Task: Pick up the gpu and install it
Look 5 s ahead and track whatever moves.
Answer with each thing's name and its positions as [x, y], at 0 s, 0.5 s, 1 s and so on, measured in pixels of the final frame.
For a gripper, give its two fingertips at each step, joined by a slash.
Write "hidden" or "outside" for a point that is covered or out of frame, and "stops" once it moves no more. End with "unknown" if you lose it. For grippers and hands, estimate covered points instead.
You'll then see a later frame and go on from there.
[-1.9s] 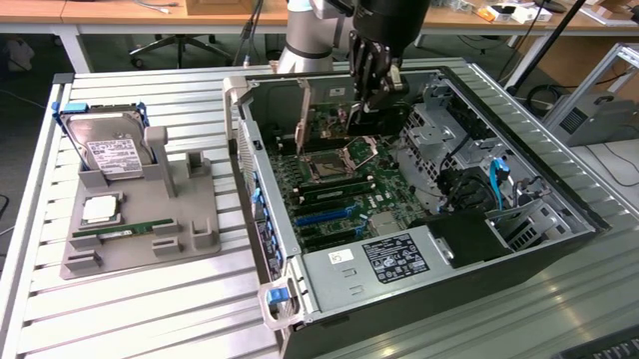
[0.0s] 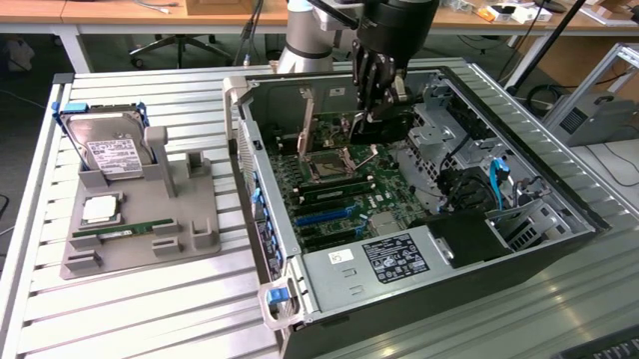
graphics card: [356, 130] [357, 131] [358, 133] [358, 135] [359, 137] [360, 138] [361, 140] [361, 142] [362, 144] stops
gripper: [362, 119]/[366, 128] [362, 121]/[367, 129] [363, 123]/[367, 131] [363, 124]/[368, 133] [364, 126]/[368, 134] [365, 128]/[369, 136] [365, 130]/[370, 138] [366, 131]/[370, 140] [367, 133]/[371, 142] stops

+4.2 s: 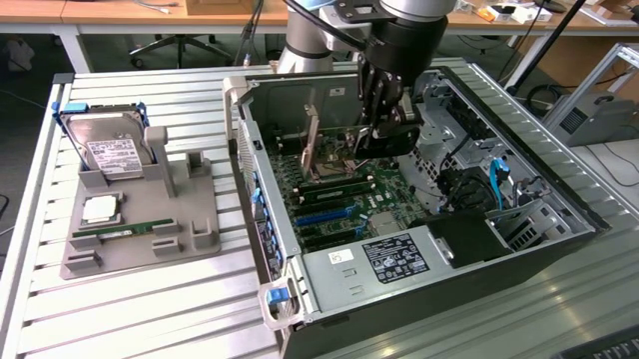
graphics card: [362, 145] [363, 147] [364, 148] [364, 150] [365, 151] [366, 153] [366, 155] [366, 156] [367, 159] stops
gripper: [367, 134]/[371, 143] [368, 136]/[372, 145] [368, 138]/[373, 147] [369, 140]/[373, 148] [369, 141]/[374, 150] [370, 143]/[374, 152] [370, 144]/[375, 153] [371, 146]/[376, 155] [372, 147]/[376, 157] stops

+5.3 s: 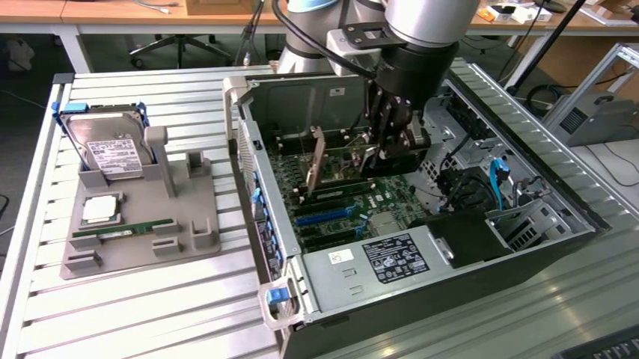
graphics card: [369, 164] [370, 165] [371, 167] [371, 169] [372, 171] [372, 172] [373, 174] [373, 176] [373, 177] stops
gripper: [373, 153]/[378, 162] [374, 155]/[378, 164] [374, 157]/[379, 166] [375, 159]/[379, 168] [375, 160]/[380, 170] [376, 162]/[380, 171] [376, 164]/[381, 174] [377, 166]/[381, 176] [377, 168]/[382, 177] stops

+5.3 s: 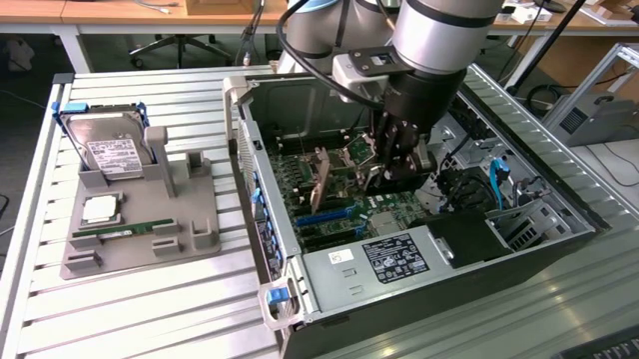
graphics card: [374, 182] [375, 183] [376, 185] [377, 187] [377, 188] [378, 189] stops
gripper: [378, 172]/[383, 181] [378, 173]/[383, 183] [379, 175]/[384, 185] [379, 176]/[384, 186] [379, 178]/[384, 188] [380, 179]/[385, 189] stops

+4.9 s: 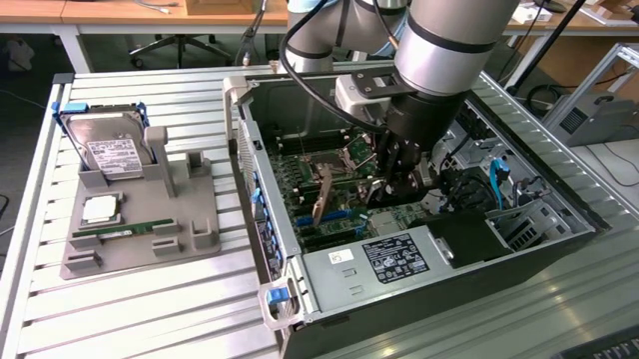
graphics card: [378, 195] [375, 190] [373, 188] [372, 189] [372, 189] [372, 189] stops

